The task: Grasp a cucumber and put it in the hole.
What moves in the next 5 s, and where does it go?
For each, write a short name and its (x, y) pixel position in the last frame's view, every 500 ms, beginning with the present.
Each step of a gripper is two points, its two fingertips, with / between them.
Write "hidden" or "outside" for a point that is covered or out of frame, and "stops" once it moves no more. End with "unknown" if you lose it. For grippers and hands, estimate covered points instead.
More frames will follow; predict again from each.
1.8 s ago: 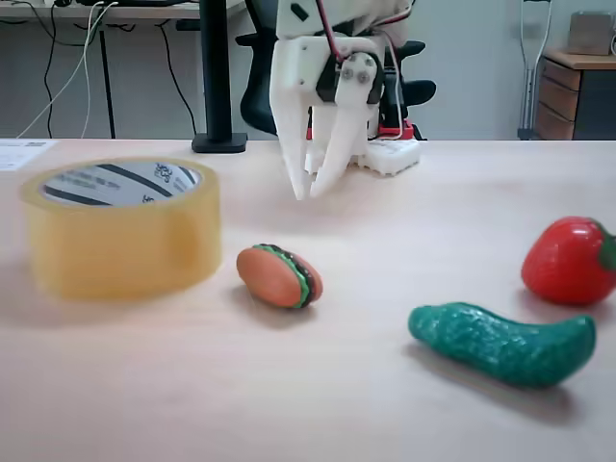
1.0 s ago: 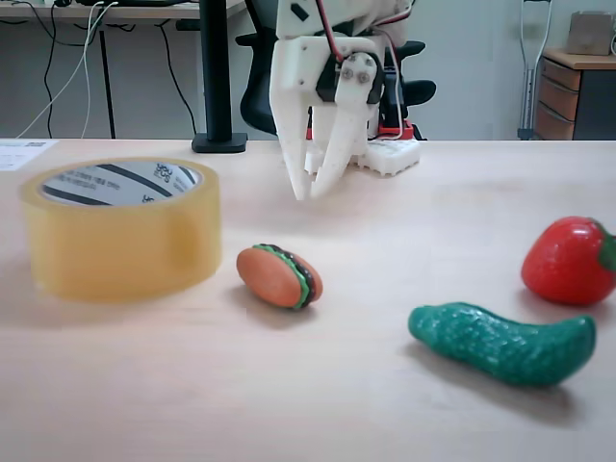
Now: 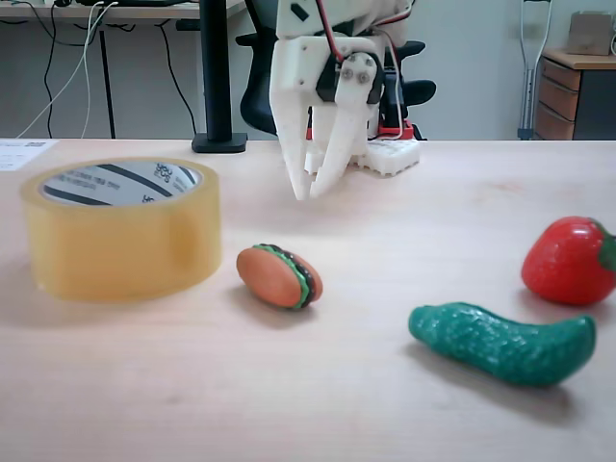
white robot gripper: (300, 198)/(314, 195) (300, 198)/(314, 195) (299, 191)/(313, 188) (287, 144)/(303, 141) (259, 56)/(276, 54) (293, 76)/(342, 79) (343, 123)/(431, 133) (380, 165)/(497, 178) (415, 226)/(518, 231) (427, 306)/(529, 296) (461, 342)/(551, 320)

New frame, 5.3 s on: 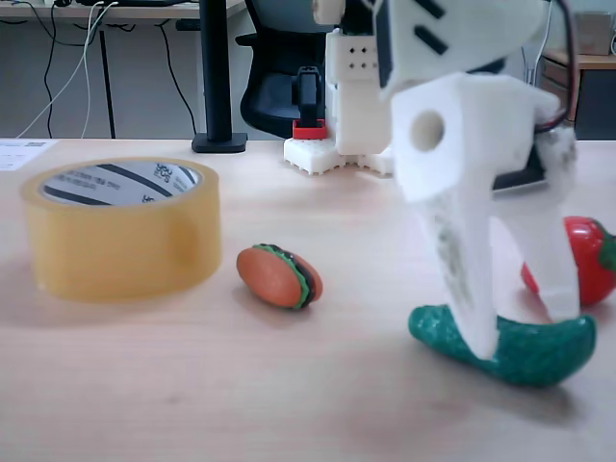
green toy cucumber: (504, 346) (504, 346) (496, 351) (497, 352) (497, 350) (487, 340) (467, 287) (365, 148) (259, 83) (186, 83) (113, 83)
white robot gripper: (485, 357)/(566, 327) (494, 371)/(556, 333) (434, 359)/(494, 330) (439, 357)/(491, 329) (439, 355)/(489, 326) (430, 345)/(479, 316) (408, 295)/(462, 266) (301, 162)/(378, 144) (202, 98)/(285, 92) (143, 94)/(218, 98) (85, 90)/(151, 104)

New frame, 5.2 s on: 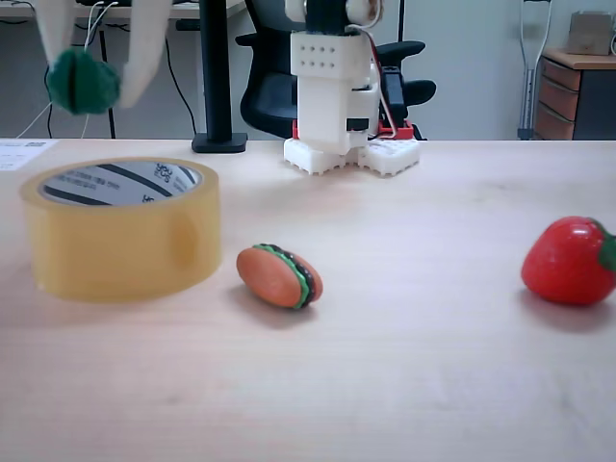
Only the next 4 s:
white robot gripper: (62, 89)/(124, 106) (67, 78)/(176, 91) (85, 58)/(253, 70) (163, 53)/(291, 76) (243, 88)/(321, 109) (255, 94)/(314, 109) (269, 96)/(332, 113) (295, 133)/(341, 143) (307, 173)/(334, 176)

